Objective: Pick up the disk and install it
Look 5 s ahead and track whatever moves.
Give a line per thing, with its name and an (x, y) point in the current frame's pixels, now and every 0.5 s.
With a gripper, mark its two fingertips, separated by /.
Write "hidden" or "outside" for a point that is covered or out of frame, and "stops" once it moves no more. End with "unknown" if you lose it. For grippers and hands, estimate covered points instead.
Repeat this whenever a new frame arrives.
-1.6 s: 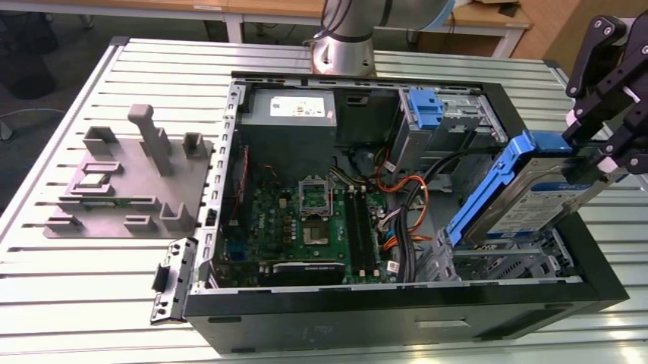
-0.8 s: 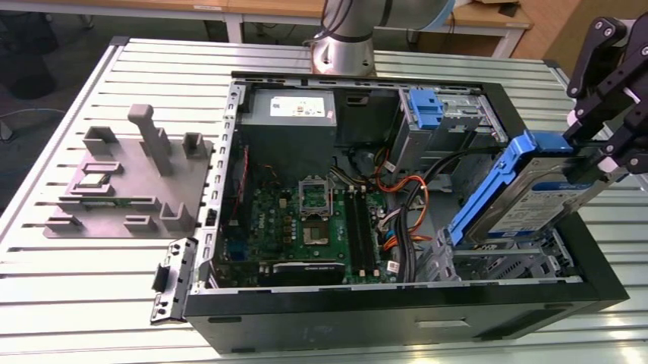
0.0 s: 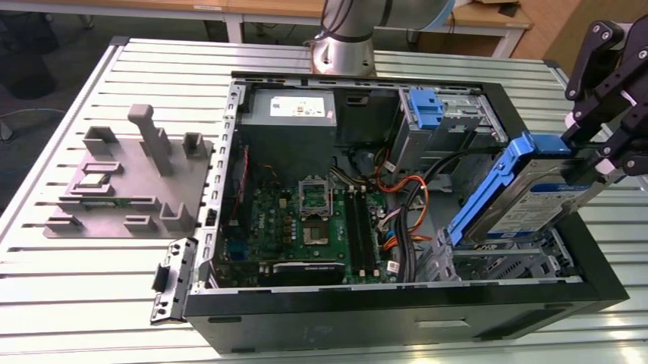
hard disk in blue caddy: (528, 192) (525, 193) (523, 193) (523, 193) (523, 194) (523, 194) (523, 194) (521, 196) (519, 199) stops
black robot gripper: (558, 155)/(569, 177) (556, 155)/(566, 178) (554, 156)/(564, 178) (554, 156)/(564, 179) (554, 157)/(564, 179) (554, 157)/(564, 179) (554, 158)/(564, 180) (550, 161)/(560, 183) (547, 164)/(556, 186) (543, 167)/(553, 188) (542, 168)/(551, 190)

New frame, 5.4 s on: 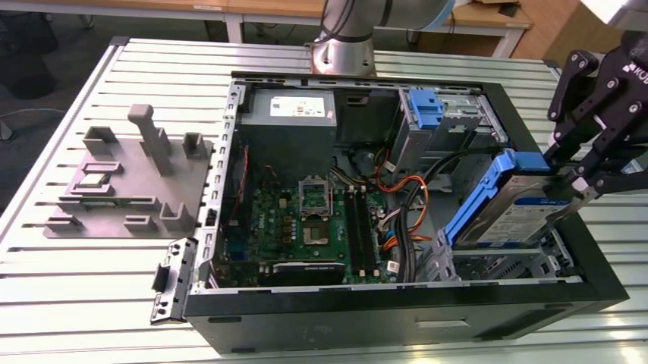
hard disk in blue caddy: (514, 205) (510, 210) (506, 215) (503, 219) (500, 223) (497, 227) (494, 231) (491, 235) (487, 240) (483, 244) (480, 248)
black robot gripper: (539, 172)/(548, 193) (534, 178)/(542, 199) (528, 184)/(536, 204) (522, 189)/(531, 208) (517, 195)/(526, 213) (513, 200)/(522, 218) (510, 205)/(518, 223) (506, 207)/(515, 226) (502, 208)/(512, 230) (499, 208)/(509, 233) (495, 208)/(506, 236)

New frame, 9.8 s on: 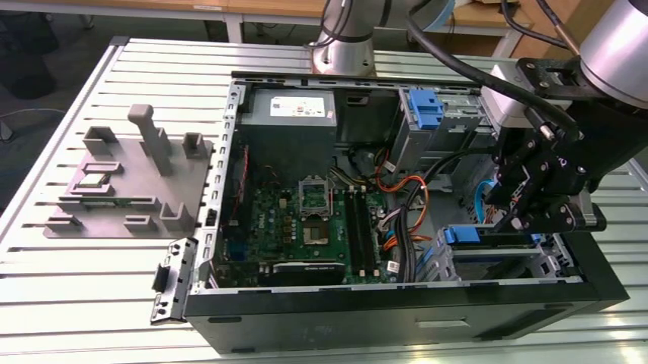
black robot gripper: (485, 203)/(496, 233) (485, 201)/(496, 230) (485, 197)/(496, 226) (484, 192)/(495, 220) (486, 190)/(497, 218) (487, 188)/(498, 216) (489, 186)/(500, 214) (490, 184)/(502, 211) stops

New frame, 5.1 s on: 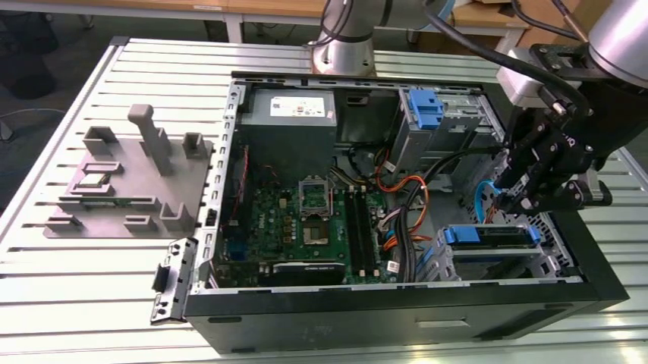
black robot gripper: (494, 186)/(505, 212) (494, 186)/(505, 212) (494, 188)/(504, 211) (495, 191)/(502, 209) (496, 196)/(501, 208) (496, 200)/(499, 206) (496, 201)/(498, 206) (496, 201)/(498, 206) (498, 205)/(500, 210) (501, 209)/(503, 214) (504, 211)/(506, 216)

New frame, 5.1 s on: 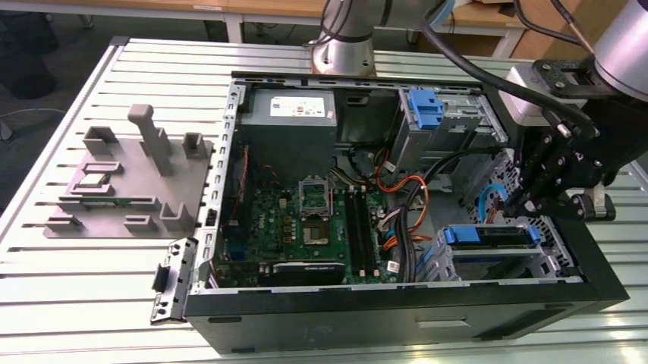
black robot gripper: (504, 211)/(506, 216) (505, 213)/(507, 218) (503, 215)/(505, 220) (501, 217)/(503, 222) (499, 218)/(501, 223) (499, 219)/(501, 224) stops

